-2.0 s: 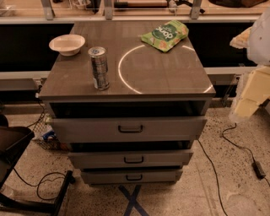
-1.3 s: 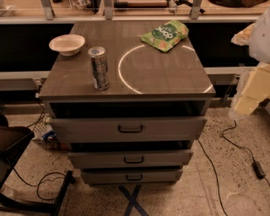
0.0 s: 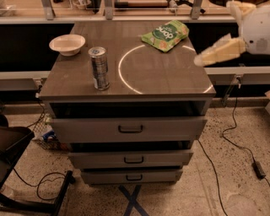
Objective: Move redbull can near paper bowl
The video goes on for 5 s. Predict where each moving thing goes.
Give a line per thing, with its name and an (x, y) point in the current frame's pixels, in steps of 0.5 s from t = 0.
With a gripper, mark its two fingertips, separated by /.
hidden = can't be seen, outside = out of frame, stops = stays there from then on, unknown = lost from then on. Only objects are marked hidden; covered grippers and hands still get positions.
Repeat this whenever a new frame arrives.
robot gripper: (197, 62)/(229, 4) (190, 52)/(222, 0) (185, 53)/(218, 0) (159, 59)/(189, 11) (133, 65)/(159, 23) (123, 71)/(147, 34) (112, 77)/(134, 45) (105, 74)/(122, 48) (97, 71)/(109, 52) (92, 68)/(100, 55) (91, 67)/(98, 56)

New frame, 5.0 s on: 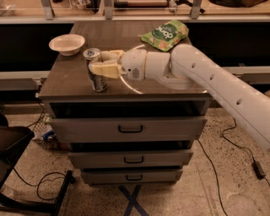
Red Bull can: (95, 70) (94, 71) (96, 65) (110, 44) (114, 32) (113, 24) (109, 16) (103, 15) (103, 23) (105, 29) (104, 31)
robot gripper: (91, 67)/(98, 56) (90, 68)/(97, 56) (91, 62)/(98, 51) (105, 39)/(114, 30) (110, 25)/(117, 19) (109, 16)/(116, 11) (104, 9)/(111, 5) (98, 8)/(105, 5) (98, 17)/(105, 13) (99, 24)/(107, 20) (98, 26)/(106, 22)

